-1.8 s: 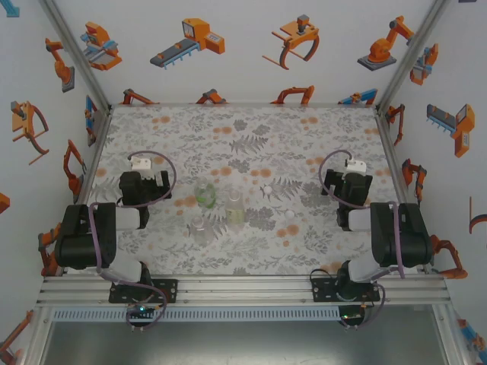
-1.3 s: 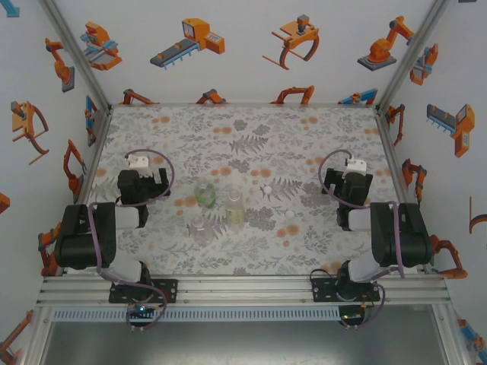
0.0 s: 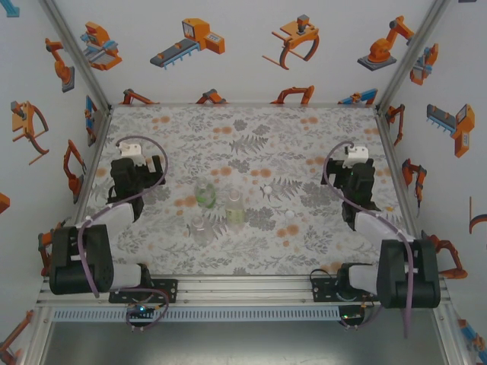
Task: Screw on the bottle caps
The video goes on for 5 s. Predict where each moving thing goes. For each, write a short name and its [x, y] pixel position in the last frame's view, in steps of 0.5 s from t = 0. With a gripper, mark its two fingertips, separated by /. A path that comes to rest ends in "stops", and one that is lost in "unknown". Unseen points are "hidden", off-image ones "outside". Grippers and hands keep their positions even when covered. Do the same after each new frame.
clear bottle with pale yellow-green label: [235, 209] [235, 209] [235, 209] [235, 209] [236, 209] [240, 207] [249, 203] [250, 202] [253, 200] [255, 198] [255, 195]
robot's left gripper: [135, 162]/[161, 160] [137, 149]/[164, 149] [139, 159]/[165, 160] [135, 158]/[162, 160] [138, 158]/[165, 160] [151, 158]/[175, 165] [164, 146]/[184, 155] [186, 144]/[202, 161] [204, 159]/[214, 189] [241, 184]/[241, 215] [263, 187]/[263, 216]
robot's right gripper: [329, 159]/[354, 160] [292, 176]/[312, 165] [248, 215]/[259, 192] [226, 204]/[235, 182] [221, 202]/[227, 188] [226, 199]/[233, 185] [234, 194]/[243, 179] [235, 189]/[244, 175] [247, 183]/[258, 168] [250, 185]/[259, 169] [247, 181]/[253, 165]

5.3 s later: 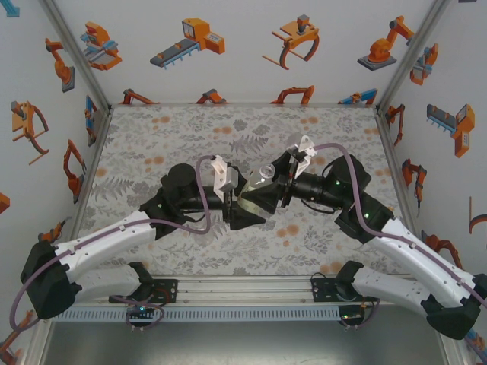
clear bottle with pale yellow-green label: [255, 192] [240, 185] [226, 177] [212, 170] stops
robot's left gripper: [264, 191]/[264, 212] [259, 188]/[261, 205] [223, 163]/[228, 179] [216, 170]/[221, 186] stops
robot's right gripper: [247, 180]/[253, 164] [257, 182]/[269, 160] [272, 174]/[293, 159] [272, 181]/[294, 175] [279, 189]/[297, 189] [285, 198]/[301, 199] [284, 194]/[297, 195] [280, 180]/[292, 181] [282, 188]/[294, 189] [268, 175]/[279, 176] [259, 171]/[270, 171]

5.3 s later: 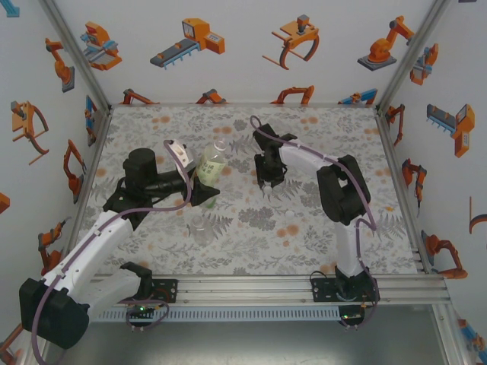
white bottle cap: [268, 190] [266, 208] [265, 226] [264, 241] [265, 242] [264, 241] [264, 241] [264, 241] [264, 241] [266, 243] hidden
robot's right gripper: [260, 176]/[270, 175] [260, 181]/[269, 180] [257, 196]/[265, 194] [256, 231]/[265, 229] [256, 230]/[267, 228] [255, 228]/[265, 226] [254, 228]/[265, 226] [255, 228]/[265, 226] [255, 228]/[265, 226] [257, 231]/[264, 230] [250, 225]/[255, 225]

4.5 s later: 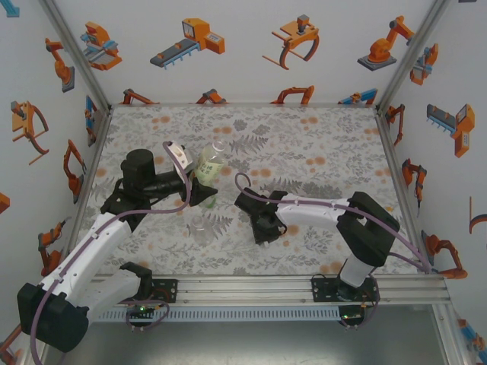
clear bottle with pale yellow-green label: [209, 167] [209, 167] [209, 167] [209, 167] [209, 167] [209, 167] [215, 177] [216, 198] [219, 218] stops
white bottle cap: [266, 243] hidden hidden hidden [263, 236] [263, 238] hidden hidden [268, 207] [254, 216] [246, 218]
robot's left gripper: [212, 168]/[218, 183] [212, 168]/[218, 183] [212, 168]/[218, 183] [212, 168]/[218, 184] [212, 168]/[218, 183] [212, 168]/[218, 184] [212, 170]/[219, 185] [219, 188]/[223, 208] [218, 214]/[218, 235] [213, 212]/[214, 232] [213, 213]/[214, 233]
robot's right gripper: [257, 231]/[264, 230] [250, 225]/[255, 225] [262, 222]/[271, 224] [253, 217]/[267, 216] [255, 223]/[266, 222] [255, 225]/[264, 224] [256, 225]/[264, 224] [263, 195]/[271, 193] [263, 204]/[267, 195] [252, 217]/[253, 205] [245, 220]/[245, 208]

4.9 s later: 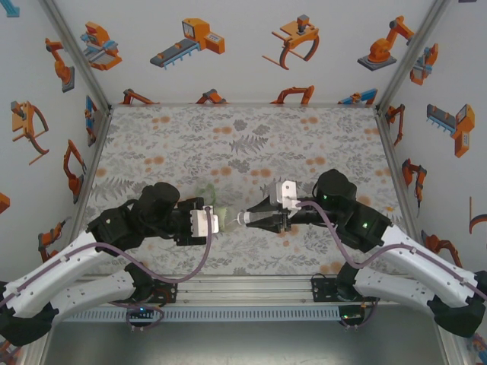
robot's left gripper: [213, 213]/[214, 233] [212, 214]/[213, 234] [213, 217]/[214, 237] [215, 221]/[214, 241] [218, 226]/[216, 245] [220, 233]/[216, 251] [216, 224]/[214, 244] [214, 217]/[213, 237] [213, 212]/[212, 231] [213, 210]/[213, 229] [223, 207]/[222, 226]
robot's right gripper: [246, 219]/[246, 207] [243, 222]/[242, 209] [243, 226]/[242, 213] [245, 234]/[243, 221] [248, 237]/[245, 224] [250, 242]/[246, 229] [243, 232]/[241, 219] [239, 216]/[241, 205] [241, 200]/[246, 198] [249, 199]/[253, 204] [252, 198]/[262, 204]

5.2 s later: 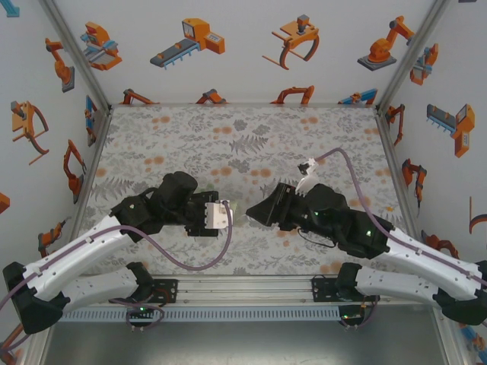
robot's left gripper: [225, 207]/[224, 226] [225, 207]/[224, 227] [222, 213]/[220, 234] [221, 214]/[220, 234] [220, 214]/[219, 234] [218, 205]/[219, 224] [223, 203]/[223, 223] [224, 208]/[223, 229] [223, 210]/[221, 230] stops
robot's right gripper: [256, 196]/[268, 199] [264, 204]/[274, 189] [252, 229]/[252, 209] [247, 228]/[246, 211] [245, 218]/[246, 206] [256, 192]/[261, 194] [264, 185]/[276, 187] [257, 207]/[265, 188] [251, 223]/[253, 200] [246, 224]/[246, 209] [244, 207]/[249, 197]

